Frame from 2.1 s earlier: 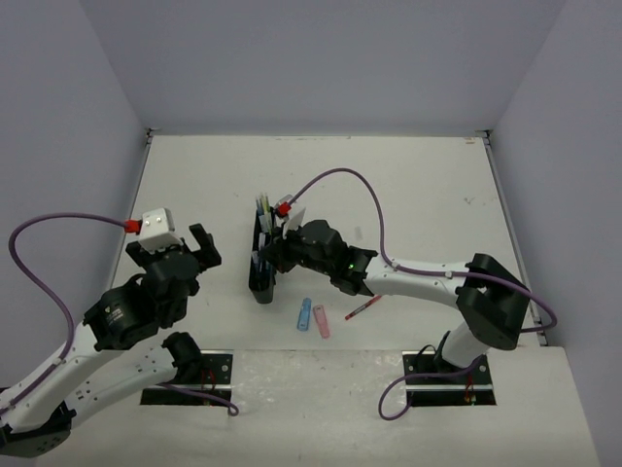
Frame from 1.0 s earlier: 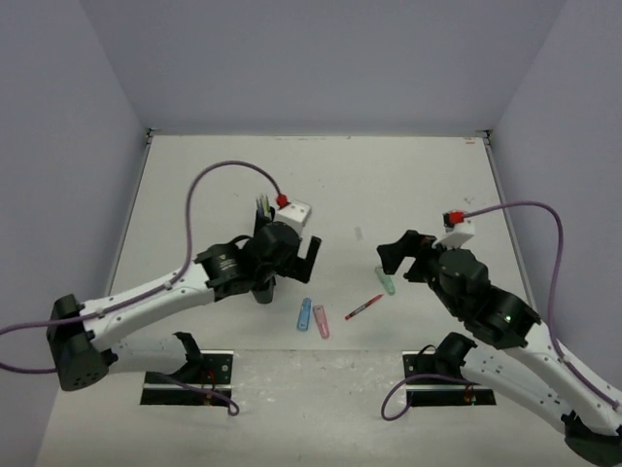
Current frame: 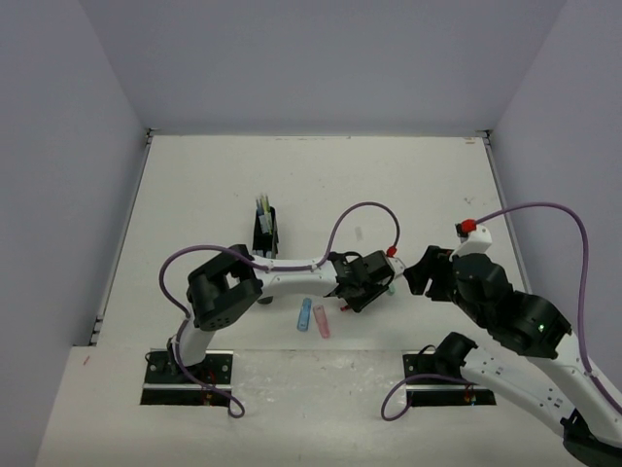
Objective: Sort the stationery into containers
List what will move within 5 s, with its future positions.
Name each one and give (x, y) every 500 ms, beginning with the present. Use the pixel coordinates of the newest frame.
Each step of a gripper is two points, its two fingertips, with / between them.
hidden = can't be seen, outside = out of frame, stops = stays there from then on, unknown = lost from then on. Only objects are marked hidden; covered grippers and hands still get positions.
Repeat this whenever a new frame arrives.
red pen: (361, 301) (351, 300) (310, 246) (276, 232) (269, 242) (273, 245) (286, 254) (311, 267) (321, 272) stops
clear pen cap: (359, 233) (359, 233) (359, 233) (359, 233) (359, 233) (359, 233) (362, 228) (344, 231) (331, 236) stops
robot's left gripper: (356, 299)/(361, 307) (359, 302)/(359, 302) (306, 237)/(306, 237) (272, 230)/(272, 230) (271, 243)/(271, 243) (274, 246)/(274, 246) (283, 252)/(283, 252) (316, 274)/(316, 274) (322, 274)/(322, 274) stops
robot's right gripper: (406, 270)/(429, 272) (400, 270)/(426, 271) (379, 218)/(407, 221) (355, 220)/(367, 219) (355, 229)/(366, 228) (359, 230)/(364, 230) (361, 234)/(364, 234) (346, 218)/(347, 217) (332, 230)/(333, 229) stops

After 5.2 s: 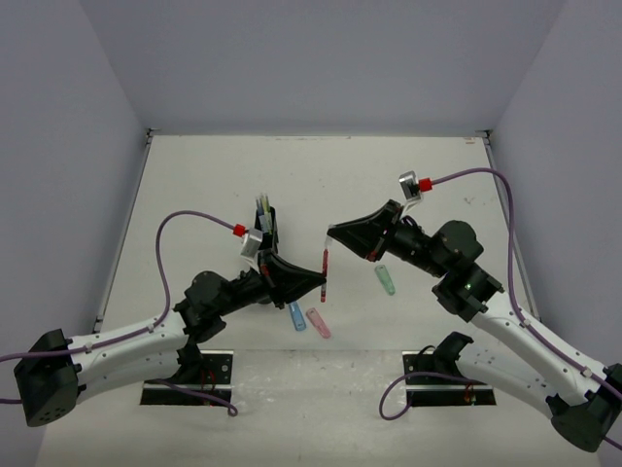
red pen: (325, 274) (324, 269) (324, 264) (324, 258) (325, 258) (326, 259) (329, 269) (331, 274) (333, 273) (334, 271) (331, 267)
clear pen cap: (328, 236) (327, 234) (326, 231) (325, 229) (323, 228) (324, 231) (331, 243) (336, 249) hidden hidden hidden
robot's left gripper: (324, 277)/(324, 277) (326, 276)/(326, 276) (327, 273)/(327, 273) (324, 262)/(324, 262) (327, 263)/(327, 263) (336, 262)/(336, 262) (335, 272)/(336, 273) (341, 277)/(341, 278) (343, 276)/(343, 276) (343, 273)/(343, 273) (342, 270)/(342, 270)
robot's right gripper: (330, 229)/(332, 227) (330, 232)/(331, 230) (329, 238)/(331, 236) (325, 251)/(329, 245) (323, 250)/(323, 249) (324, 251)/(324, 250) (329, 241)/(335, 228) (323, 241)/(327, 231) (325, 245)/(325, 243) (325, 246)/(326, 244) (330, 242)/(331, 240)

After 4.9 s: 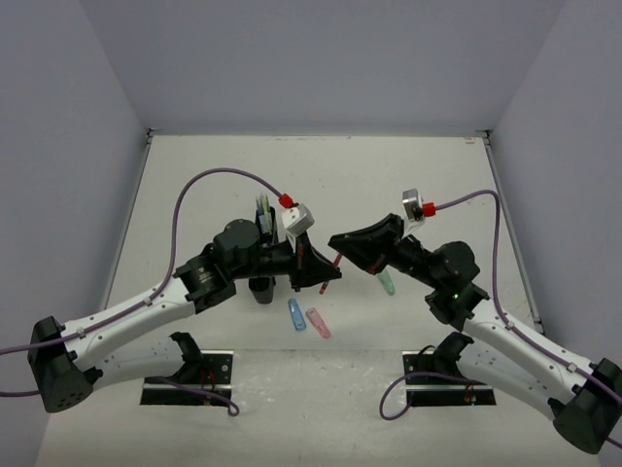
red pen: (332, 269) (328, 261) (296, 258) (267, 257) (261, 267) stops
green correction tape: (385, 279) (385, 279) (385, 279) (385, 279) (385, 279) (385, 279) (385, 279) (382, 278) (352, 269) (316, 262) (299, 248)
robot's left gripper: (341, 269)/(341, 269) (323, 254)/(332, 283) (207, 233)/(242, 222) (158, 242)/(196, 227) (164, 245)/(204, 233) (189, 247)/(228, 243) (205, 246)/(243, 248) (207, 245)/(245, 248) (249, 242)/(281, 252) (293, 241)/(315, 252) (315, 242)/(316, 243)
robot's right gripper: (328, 243)/(329, 241) (332, 246)/(333, 245) (304, 222)/(306, 221) (253, 228)/(255, 227) (248, 247)/(260, 240) (342, 244)/(365, 239) (377, 282)/(398, 280) (379, 280)/(386, 279) (347, 264)/(354, 262) (311, 263)/(316, 258) (303, 270)/(323, 252)

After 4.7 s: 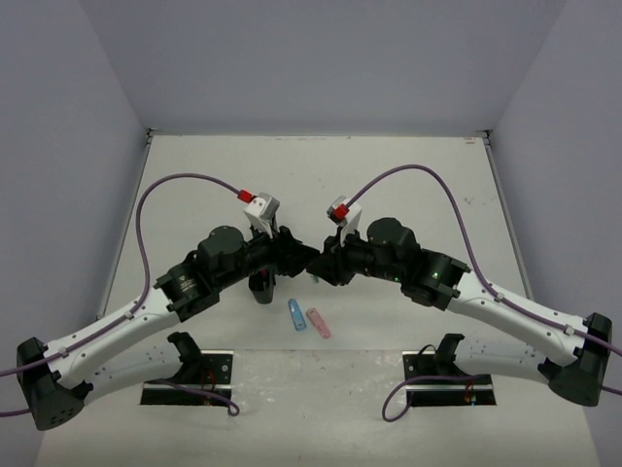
green correction tape: (314, 266) (291, 239) hidden hidden (266, 230) (266, 230) hidden hidden hidden hidden hidden
pink correction tape: (318, 323) (318, 323) (318, 323) (318, 323) (318, 323) (317, 324) (325, 287) (316, 259) (306, 232) (282, 212) hidden
robot's left gripper: (303, 243)/(317, 251) (295, 224)/(297, 225) (255, 202)/(257, 201) (255, 225)/(263, 225) (237, 209)/(268, 206) (230, 208)/(264, 209) (286, 236)/(308, 246) (328, 257)/(338, 265) (329, 244)/(330, 244) (256, 204)/(259, 203) (250, 233)/(257, 232)
robot's right gripper: (308, 267)/(313, 261) (309, 260)/(339, 243) (325, 274)/(356, 263) (325, 280)/(355, 267) (312, 330)/(336, 313) (317, 324)/(319, 323) (324, 289)/(329, 287) (326, 279)/(331, 277) (318, 279)/(350, 262) (334, 283)/(367, 272) (331, 295)/(362, 282)

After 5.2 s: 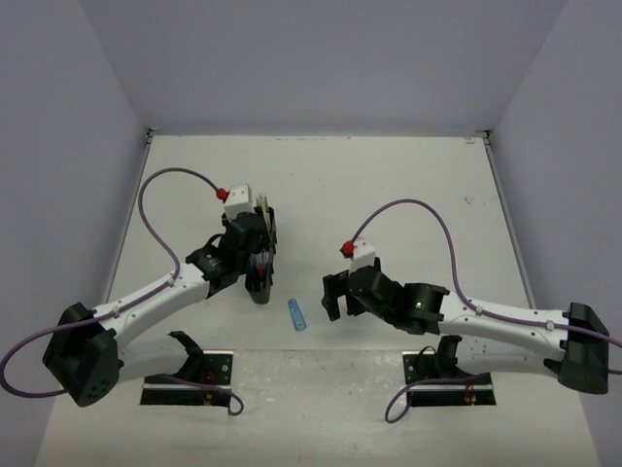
blue correction tape: (296, 314) (296, 314) (296, 314) (304, 288) (306, 267) (302, 255) hidden hidden hidden hidden hidden
robot's left gripper: (249, 229)/(264, 226) (221, 209)/(255, 200) (203, 221)/(240, 214) (251, 237)/(280, 242) (305, 249)/(315, 254) (320, 255)/(320, 256) (257, 202)/(258, 202) (255, 221)/(256, 221) (256, 223)/(258, 223) (251, 226)/(266, 224) (230, 206)/(261, 199)
robot's right gripper: (323, 301)/(355, 287) (288, 317)/(312, 306) (298, 323)/(308, 318) (311, 299)/(316, 297) (312, 281)/(317, 278) (306, 285)/(331, 273) (328, 290)/(363, 281) (331, 294)/(366, 285) (330, 297)/(364, 288) (330, 297)/(364, 287) (346, 273)/(381, 267)

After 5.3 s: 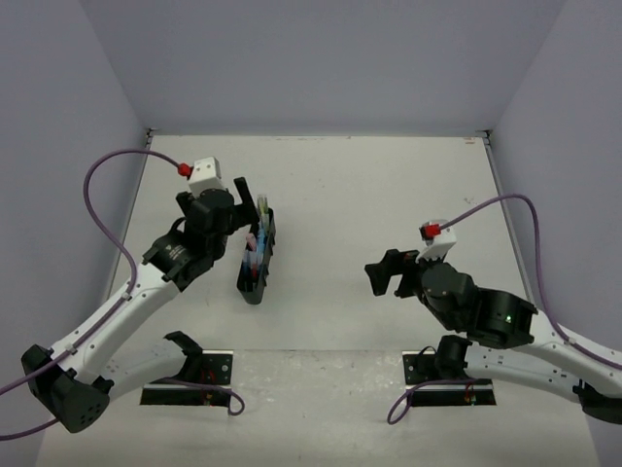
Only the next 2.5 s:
robot's left gripper: (212, 209)/(249, 200) (169, 239)/(206, 226) (153, 247)/(190, 231) (151, 249)/(188, 234) (153, 249)/(190, 234) (156, 249)/(193, 236)
robot's right gripper: (368, 264)/(403, 259) (438, 257)/(475, 257) (433, 256)/(472, 258) stops

